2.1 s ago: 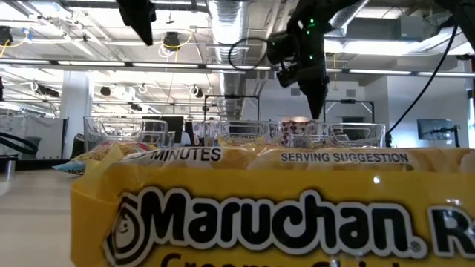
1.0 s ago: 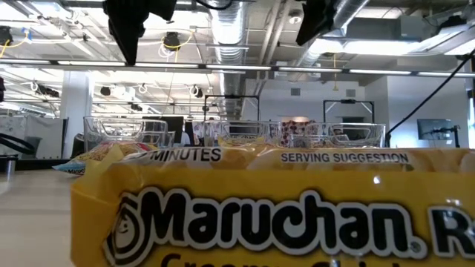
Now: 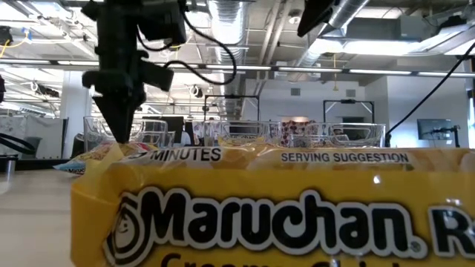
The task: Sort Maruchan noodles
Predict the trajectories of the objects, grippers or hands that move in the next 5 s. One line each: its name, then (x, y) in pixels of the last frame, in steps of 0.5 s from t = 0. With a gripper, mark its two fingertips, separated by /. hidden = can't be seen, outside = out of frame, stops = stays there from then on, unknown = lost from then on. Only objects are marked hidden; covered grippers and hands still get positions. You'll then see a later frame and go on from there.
blue and yellow ramen packet: (108, 158) (111, 159) (120, 157) (136, 121) (147, 95) (138, 104) (131, 132) (134, 143) stops
robot's left gripper: (126, 140)/(122, 140) (116, 159)/(112, 159) (116, 159)/(116, 159) (141, 119)/(141, 119) (155, 72)/(155, 72) (140, 90)/(140, 90) (138, 122)/(138, 122) (143, 139)/(143, 139) (143, 143)/(143, 144) (142, 136)/(144, 138) (152, 104)/(153, 104)
robot's right gripper: (298, 31)/(298, 36) (293, 30)/(294, 34) (289, 27)/(290, 32) (290, 28)/(290, 32) (290, 28)/(290, 32) (290, 28)/(290, 32) (290, 28)/(290, 32) (290, 28)/(290, 32) (290, 28)/(291, 33) (290, 28)/(291, 33) (300, 33)/(300, 38)

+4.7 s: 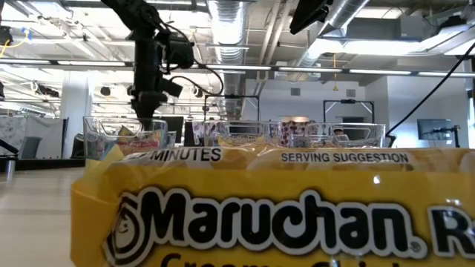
yellow ramen packet: hidden hidden hidden hidden hidden hidden hidden hidden (279, 133) (254, 53) (239, 70)
robot's left gripper: (144, 126)/(146, 128) (153, 85)/(155, 84) (144, 51)/(146, 48) (139, 44)/(140, 39) (135, 32)/(134, 25) (133, 27)/(133, 19) (134, 26)/(134, 18) (133, 26)/(133, 18) stops
robot's right gripper: (291, 28)/(291, 33) (306, 32)/(306, 37) outside/(313, 11) outside (310, 49)/(290, 64) (301, 111)/(278, 119) (311, 171)/(287, 171) (295, 178)/(292, 178) (284, 106)/(284, 106) (260, 45)/(260, 45) (237, 63)/(237, 63)

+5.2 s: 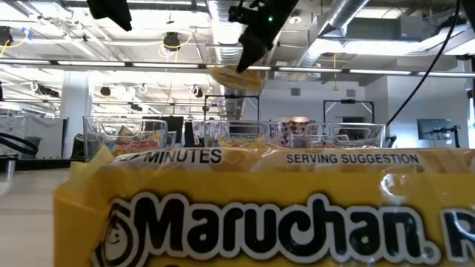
yellow ramen packet: (236, 78) (237, 110) (241, 129) (242, 140) (241, 146) (240, 149) stops
robot's left gripper: (131, 28)/(130, 20) (131, 28)/(130, 21) (131, 28)/(130, 21) (131, 28)/(130, 21) (131, 28)/(130, 21) (131, 28)/(130, 21) (131, 28)/(130, 21) (132, 29)/(131, 22) (132, 29)/(131, 22) (115, 36)/(113, 29) (134, 24)/(132, 16)
robot's right gripper: (238, 69)/(238, 69) (241, 101)/(241, 101) (241, 124)/(241, 124) (243, 126)/(244, 125) (243, 131)/(246, 127) (235, 124)/(239, 127) (241, 127)/(245, 130) (245, 133)/(249, 135) (260, 109)/(264, 112) (271, 65)/(272, 71) outside/(286, 8)

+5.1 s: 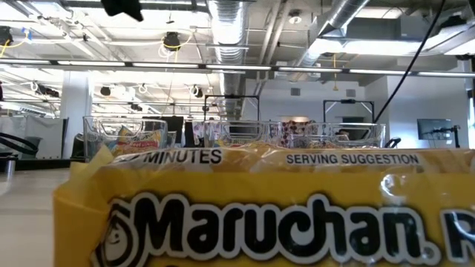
blue and yellow ramen packet: hidden hidden hidden hidden hidden hidden hidden (217, 140) (182, 110) (152, 86) (135, 100)
robot's left gripper: (143, 17)/(141, 9) (178, 5)/outside (219, 63)/(219, 50) (249, 113)/(253, 105) (251, 153)/(258, 151) (243, 181)/(249, 182) (241, 185)/(243, 186) (230, 152)/(230, 152) (179, 97)/(179, 97) (150, 66)/(150, 67) (139, 89)/(139, 89)

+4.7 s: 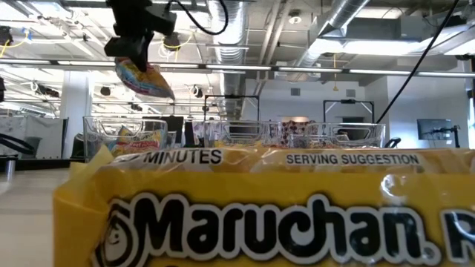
blue and yellow ramen packet: (143, 79) (133, 112) (133, 134) (132, 139) (131, 143) stops
robot's left gripper: (146, 69)/(146, 70) (141, 106)/(141, 106) (139, 122)/(139, 122) (138, 127)/(135, 130) (135, 127)/(132, 131) (143, 100)/(143, 102) (157, 70)/(156, 68) (171, 51)/(170, 46) stops

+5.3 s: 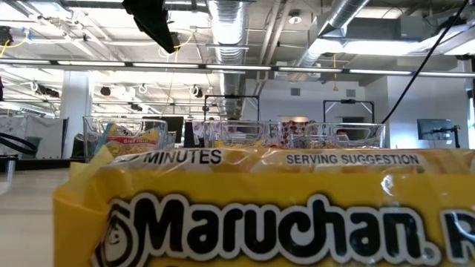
yellow ramen packet: hidden hidden hidden hidden hidden hidden hidden (343, 71) (298, 84) (254, 97) (239, 122)
robot's left gripper: (173, 50)/(171, 45) (172, 50)/(171, 45) (172, 50)/(170, 46) (172, 50)/(170, 46) (169, 52)/(167, 48) (168, 52)/(166, 48) (166, 52)/(164, 48) (153, 19)/(151, 10) (143, 6)/outside (134, 14)/(133, 3) (134, 14)/(133, 4)
robot's right gripper: outside outside outside outside outside outside outside (316, 68)/(316, 68) (246, 75)/(246, 75) (241, 86)/(241, 86) (245, 119)/(245, 119)

